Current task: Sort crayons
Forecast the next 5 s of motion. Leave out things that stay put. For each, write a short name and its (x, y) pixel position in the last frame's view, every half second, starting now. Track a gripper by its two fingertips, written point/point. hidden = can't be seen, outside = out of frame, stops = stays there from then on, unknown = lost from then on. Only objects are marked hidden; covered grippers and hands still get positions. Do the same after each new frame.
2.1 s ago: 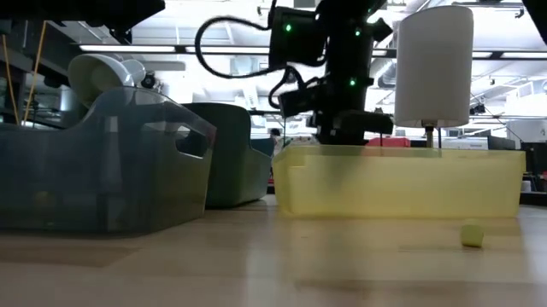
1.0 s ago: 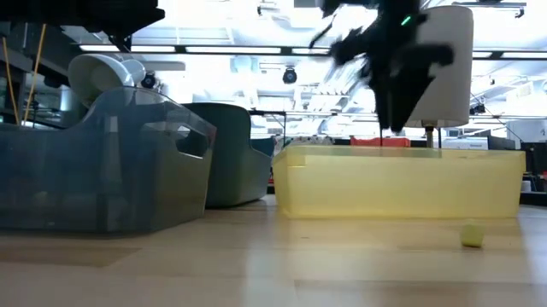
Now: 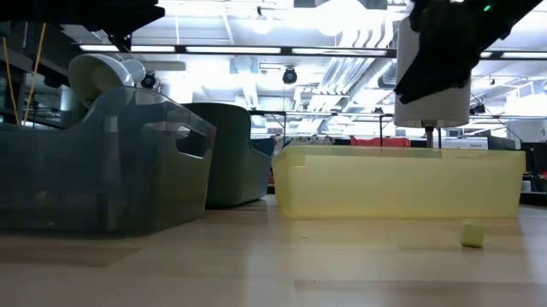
translucent yellow bin: (399, 182) (399, 182) (406, 174) (430, 154) (425, 182) (424, 182) (424, 182) (416, 181) (408, 180) (403, 179) (403, 179)
yellow pasta piece: (472, 234) (472, 234) (472, 234) (472, 234) (472, 234) (472, 234) (472, 234) (467, 235) (462, 236) stops
robot's right gripper: (395, 96)/(401, 104) (441, 149)/(458, 149) (469, 189)/(481, 181) (468, 201)/(479, 192) (436, 182)/(446, 176) (515, 152)/(519, 145) (543, 155)/(543, 155) outside outside (508, 62)/(508, 62) (335, 154)/(335, 154)

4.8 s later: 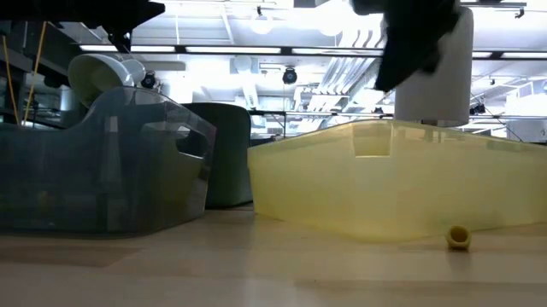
translucent yellow bin: (403, 179) (403, 179) (395, 181) (391, 182) (391, 182) (391, 182) (391, 182) (391, 182) (393, 179) (397, 180) (402, 182)
dark crayon: hidden (468, 223) (407, 215) (371, 211) (371, 211) (371, 211) (371, 211) (371, 211) (380, 209) (387, 210) (392, 213)
robot's left gripper: (162, 8)/outside (162, 8)/outside (162, 7)/outside (162, 7)/outside outside stops
robot's right gripper: (376, 101)/(376, 101) (294, 167)/(294, 167) (289, 164)/(289, 164) (313, 152)/(313, 152) (446, 143)/(446, 143) (466, 181)/(466, 181) (464, 191)/(476, 186) (451, 193)/(468, 190) (470, 210)/(484, 208) (476, 209)/(477, 208) (458, 188)/(458, 188)

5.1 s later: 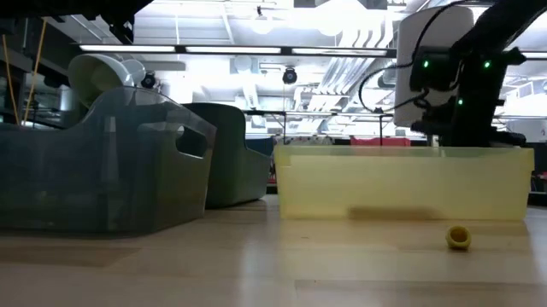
red crayon: hidden (363, 84) (351, 55) (343, 50) (337, 74) (333, 119) hidden hidden hidden hidden hidden
robot's left gripper: outside outside outside outside outside outside outside outside outside outside (173, 11)/(167, 2)
robot's right gripper: (453, 181)/(453, 181) (393, 127)/(393, 128) (356, 62)/(356, 62) (351, 66)/(351, 66) (345, 76)/(345, 76) (351, 136)/(351, 136) (386, 178)/(386, 177) (390, 159)/(385, 155) (349, 78)/(351, 77) outside/(284, 1) (273, 14)/(279, 28)

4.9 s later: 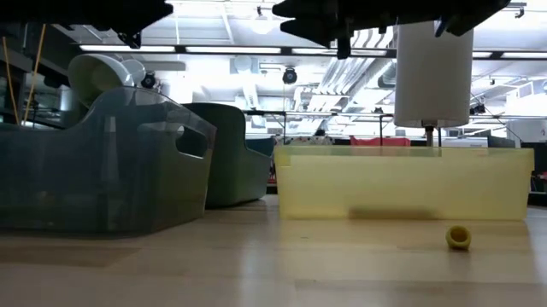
robot's left gripper: (171, 10)/(165, 1) outside outside outside outside (51, 170)/(51, 170) outside outside outside outside outside

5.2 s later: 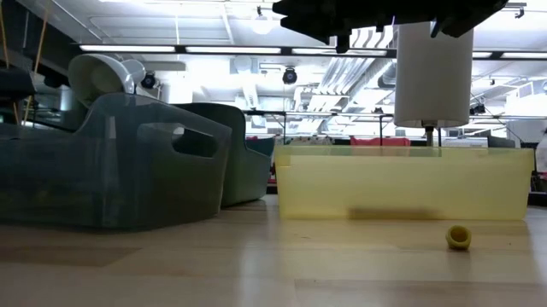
orange-red crayon: hidden hidden (46, 14) (180, 15) (208, 37) (213, 42) (215, 43) (218, 44) (228, 46) (272, 58) (328, 96)
robot's left gripper: outside outside outside outside (209, 27)/(209, 27) (213, 32)/(213, 32) (219, 34)/(219, 34) (219, 31)/(219, 31) (219, 40)/(216, 33) (192, 36)/(186, 23) (178, 29)/(173, 16)
robot's right gripper: (273, 10)/(280, 22) (273, 10)/(280, 22) (273, 10)/(280, 23) (273, 11)/(279, 24) (269, 4)/(273, 18) (228, 2)/(235, 15) (204, 16)/(213, 30) (208, 22)/(210, 25) (212, 25)/(212, 25) (264, 43)/(264, 44) (332, 119)/(332, 119)

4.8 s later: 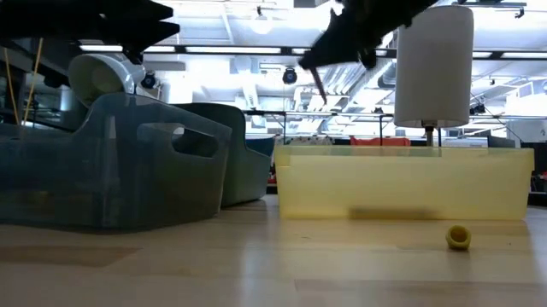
orange-red crayon: (315, 77) (346, 124) (365, 152) hidden hidden hidden hidden hidden hidden hidden hidden
robot's left gripper: (178, 28)/(172, 15) (178, 27)/(173, 14) (178, 28)/(173, 16) (174, 28)/(168, 15) (169, 13)/outside (177, 23)/(169, 10) (179, 28)/(172, 15) outside outside (106, 101)/(106, 101) (170, 114)/(170, 114)
robot's right gripper: (304, 69)/(304, 69) (352, 169)/(352, 169) (349, 168)/(351, 167) (366, 124)/(368, 120) (293, 16)/(300, 29) (270, 19)/(275, 31) (269, 17)/(275, 30) (269, 20)/(275, 31) (270, 23)/(275, 35) stops

